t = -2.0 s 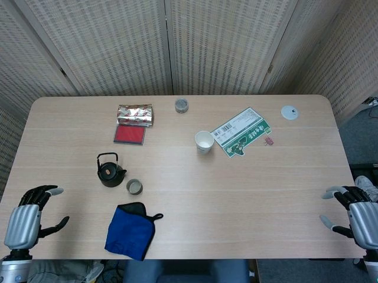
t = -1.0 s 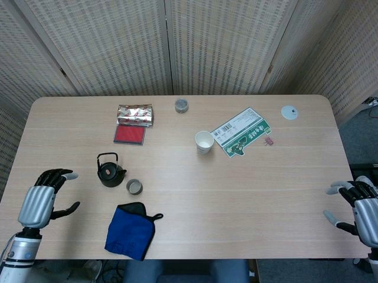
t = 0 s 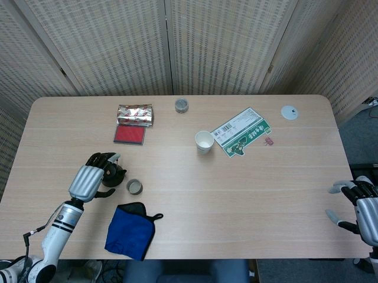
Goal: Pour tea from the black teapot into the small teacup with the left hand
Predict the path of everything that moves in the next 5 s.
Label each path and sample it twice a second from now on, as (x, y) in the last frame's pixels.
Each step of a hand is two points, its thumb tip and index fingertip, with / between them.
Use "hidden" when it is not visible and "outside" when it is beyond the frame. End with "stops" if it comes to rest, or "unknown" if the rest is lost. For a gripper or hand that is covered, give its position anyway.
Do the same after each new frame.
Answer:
black teapot: (111, 173) (111, 173) (111, 173) (112, 173) (108, 169) (106, 166) stops
left robot hand: (115, 189)/(120, 155) (119, 189)/(126, 156) (119, 187)/(126, 154) (118, 182)/(123, 150) (116, 171)/(119, 146) (117, 162)/(116, 143) (124, 155)/(119, 142) (125, 150)/(115, 140) (122, 151)/(112, 142) (120, 151)/(110, 143) (113, 153)/(104, 144)
right robot hand: (326, 210)/(328, 192) (327, 210)/(330, 192) (330, 211)/(333, 193) (331, 211)/(334, 193) (331, 211)/(334, 193) (331, 211)/(334, 193) (331, 211)/(334, 193) (332, 212)/(336, 194) (333, 212)/(336, 194) (332, 212)/(336, 194) (330, 211)/(333, 193)

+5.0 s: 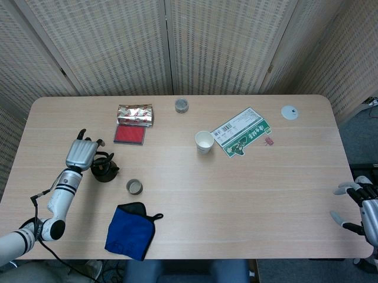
left robot hand: (113, 153)/(104, 144) (100, 169)/(94, 154) (95, 183)/(96, 158) (99, 187)/(103, 160) (94, 183)/(101, 157) (92, 179)/(98, 152) (97, 183)/(103, 165) (98, 187)/(104, 172) (97, 188)/(102, 173) (98, 189)/(102, 173) (97, 192)/(100, 177)

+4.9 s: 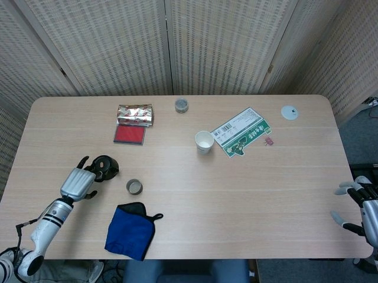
black teapot: (104, 169) (104, 170) (103, 173) (101, 176) (97, 179) (89, 177) (87, 176) (91, 176) (97, 178) (101, 180) (106, 180)
left robot hand: (97, 191)/(100, 176) (97, 195)/(98, 182) (102, 198)/(96, 187) (110, 189)/(95, 183) (107, 178)/(91, 177) (102, 173)/(86, 172) (98, 172)/(84, 170) (97, 173)/(85, 172) (100, 174)/(92, 176) (106, 175)/(98, 177) (113, 176)/(106, 179)

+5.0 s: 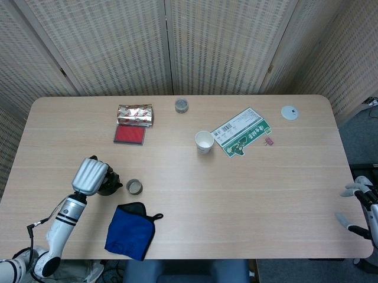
black teapot: (106, 180) (109, 177) (112, 175) (113, 175) (115, 175) (114, 173) (110, 171) (108, 170) (109, 170) (111, 173) (114, 175)
left robot hand: (113, 176)/(106, 179) (118, 174)/(110, 178) (123, 173)/(116, 178) (126, 174)/(119, 178) (129, 176)/(122, 179) (129, 176)/(122, 179) (128, 175)/(120, 178) stops

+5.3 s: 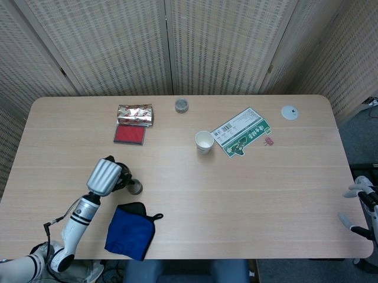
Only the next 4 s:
black teapot: (118, 176) (122, 178) (118, 176) (108, 172) (100, 171) (98, 172) stops
left robot hand: (127, 170)/(119, 178) (124, 172)/(114, 177) (118, 172)/(107, 171) (113, 167)/(99, 167) (109, 165)/(93, 166) (107, 168)/(92, 167) (108, 171)/(94, 169) (109, 171)/(100, 162) (106, 174)/(100, 157)

